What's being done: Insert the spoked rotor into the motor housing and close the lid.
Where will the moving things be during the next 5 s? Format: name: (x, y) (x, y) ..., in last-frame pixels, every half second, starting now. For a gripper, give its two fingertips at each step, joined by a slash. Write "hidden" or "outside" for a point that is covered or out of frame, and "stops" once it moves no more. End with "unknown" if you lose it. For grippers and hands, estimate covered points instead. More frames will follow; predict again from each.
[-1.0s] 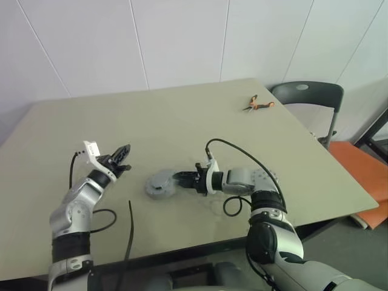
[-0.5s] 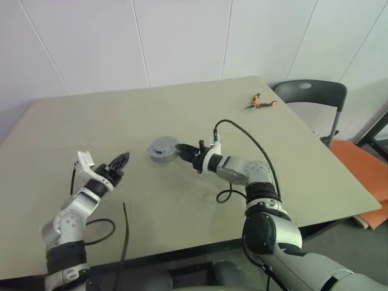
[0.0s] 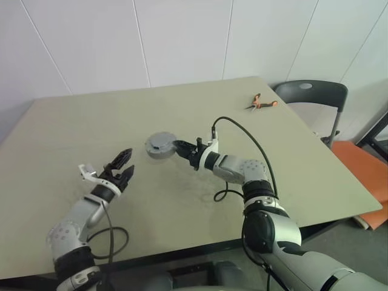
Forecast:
gray round motor housing with lid: (161, 145) (161, 146) (161, 148) (161, 145) (161, 144) (166, 142) (104, 139) (70, 157) (68, 161) (67, 164) (68, 165)
left gripper: (132, 149)/(134, 165) (139, 145)/(143, 161) (151, 142)/(152, 159) (152, 145)/(152, 154) (152, 145)/(153, 153) (156, 144)/(158, 151) (99, 141)/(99, 147) (69, 156)/(71, 162) (86, 146)/(97, 152) (103, 136)/(123, 143) (121, 136)/(144, 144)
right gripper: (172, 142)/(175, 150) (171, 143)/(175, 150) (170, 144)/(174, 152) (172, 142)/(175, 150) (172, 141)/(176, 149) (169, 136)/(175, 155) (165, 133)/(170, 149) (162, 133)/(169, 149) (178, 133)/(175, 147) (193, 132)/(182, 145) (204, 129)/(186, 139)

